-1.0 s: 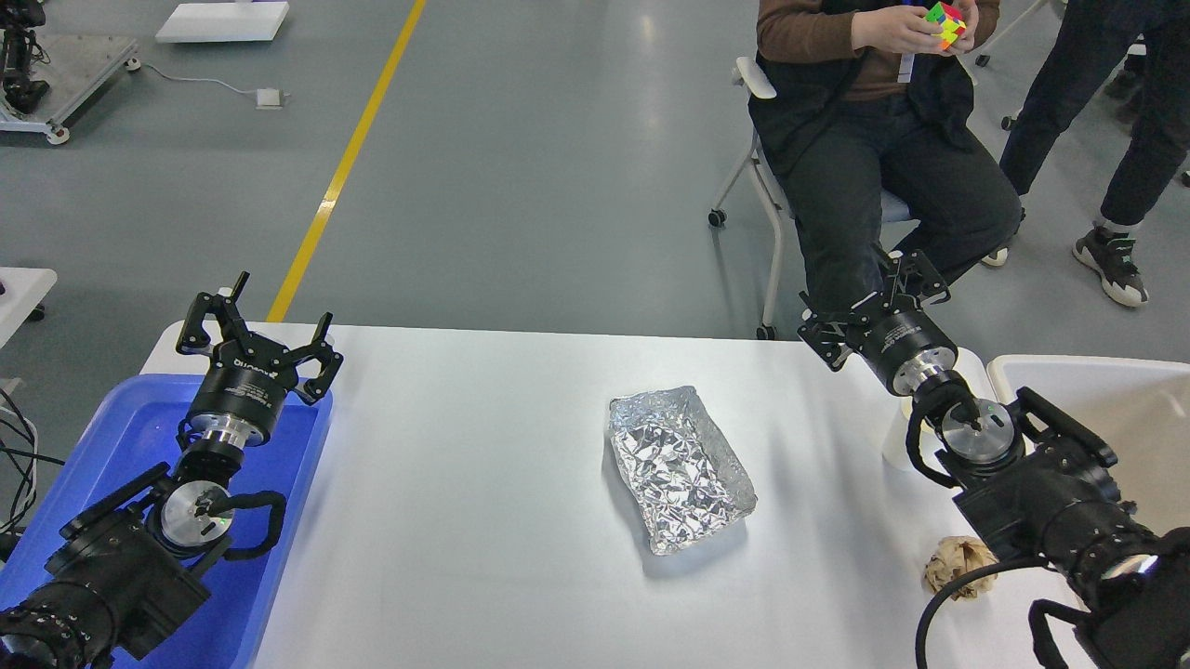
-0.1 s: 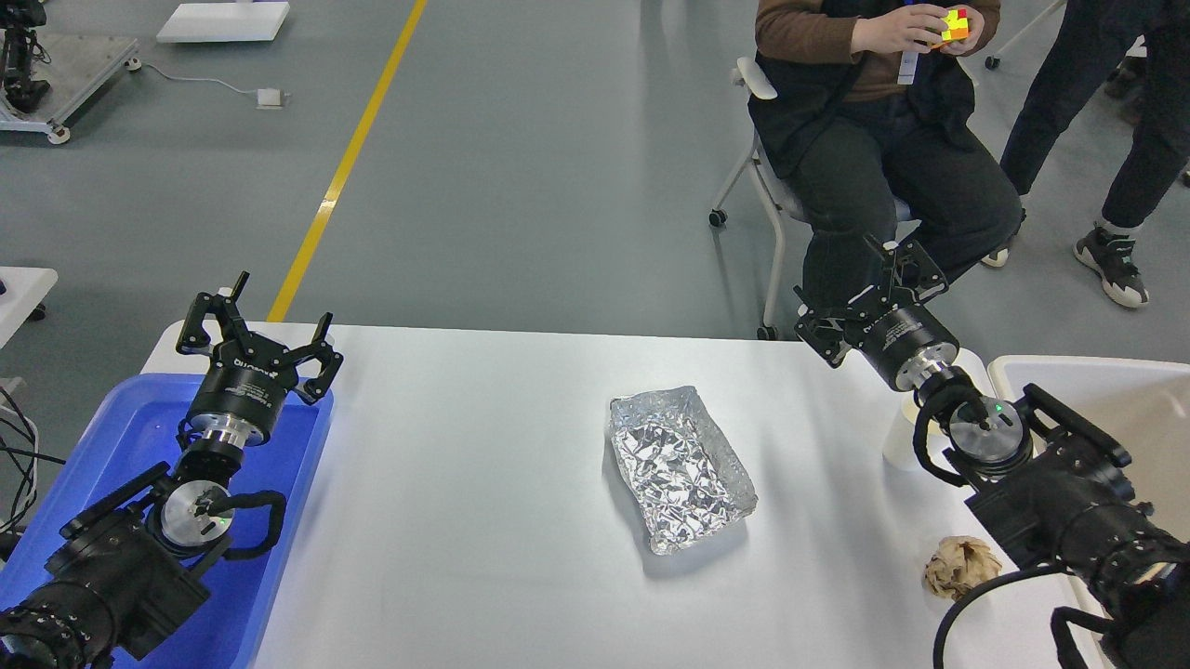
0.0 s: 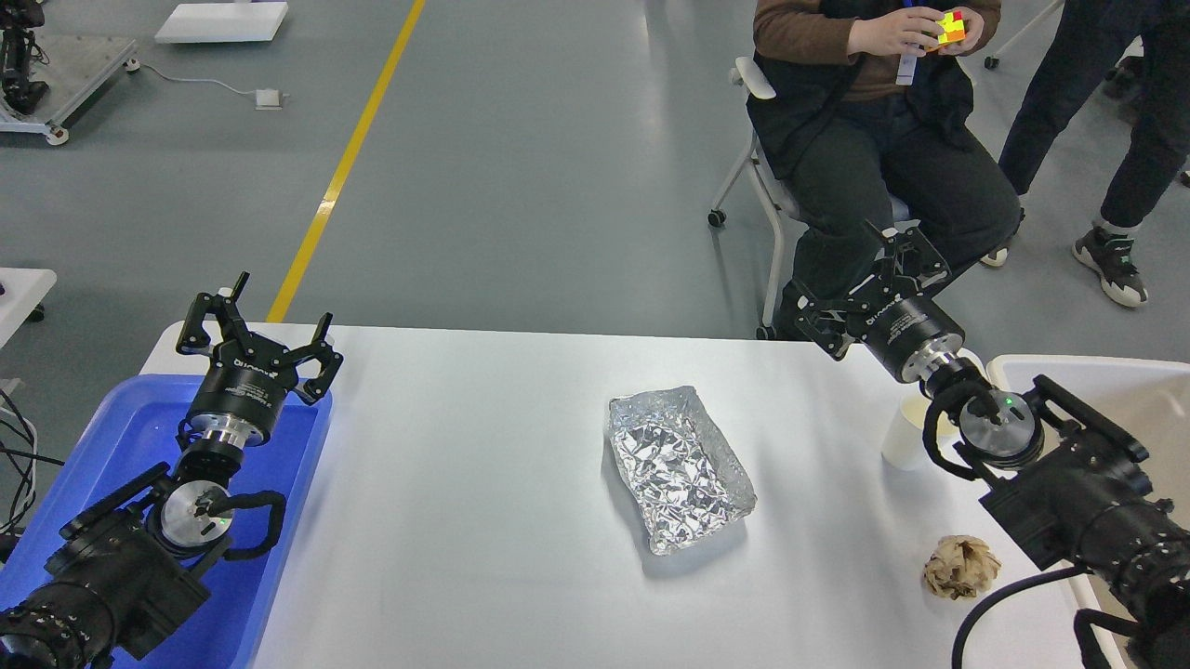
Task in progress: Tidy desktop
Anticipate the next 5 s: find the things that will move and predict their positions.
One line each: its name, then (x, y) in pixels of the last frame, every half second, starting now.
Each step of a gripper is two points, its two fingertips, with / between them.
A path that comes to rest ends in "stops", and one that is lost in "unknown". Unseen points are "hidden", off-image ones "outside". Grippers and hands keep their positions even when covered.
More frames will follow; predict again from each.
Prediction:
white paper cup: (924, 424) (924, 424) (924, 424) (924, 424) (924, 424) (924, 424) (924, 424) (924, 423) (924, 419) (959, 372) (1022, 303)
robot's right gripper: (871, 226)/(806, 275) (826, 199)/(783, 270) (857, 226)/(882, 285) (952, 338)/(1015, 358) (961, 376)/(1031, 380) (942, 381)/(1011, 384) (924, 393)/(991, 396) (926, 403)/(961, 406) (944, 404)/(944, 404) (956, 370)/(956, 370) (1031, 297)/(1031, 297)

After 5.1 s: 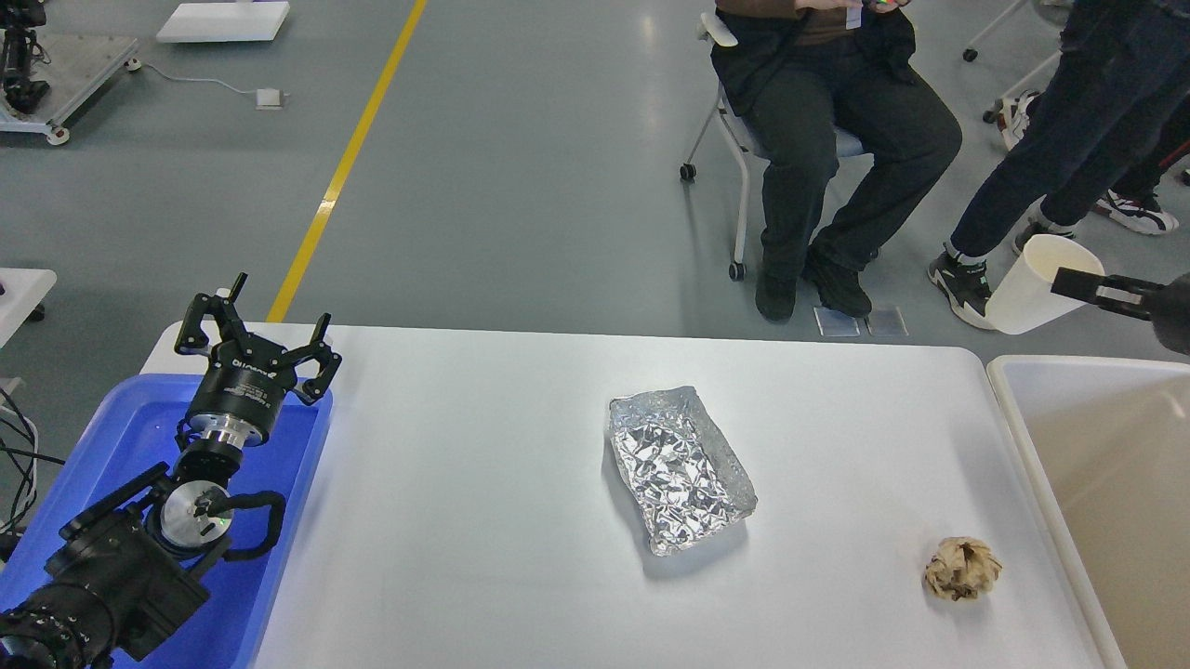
white paper cup: (1039, 284) (1152, 228) (1183, 295) (1173, 392) (1149, 448) hidden hidden hidden hidden hidden hidden
robot's right gripper: (1063, 273)/(1063, 273) outside outside outside outside outside outside outside (1113, 222)/(1038, 282) (955, 240)/(891, 295) (899, 250)/(839, 302)

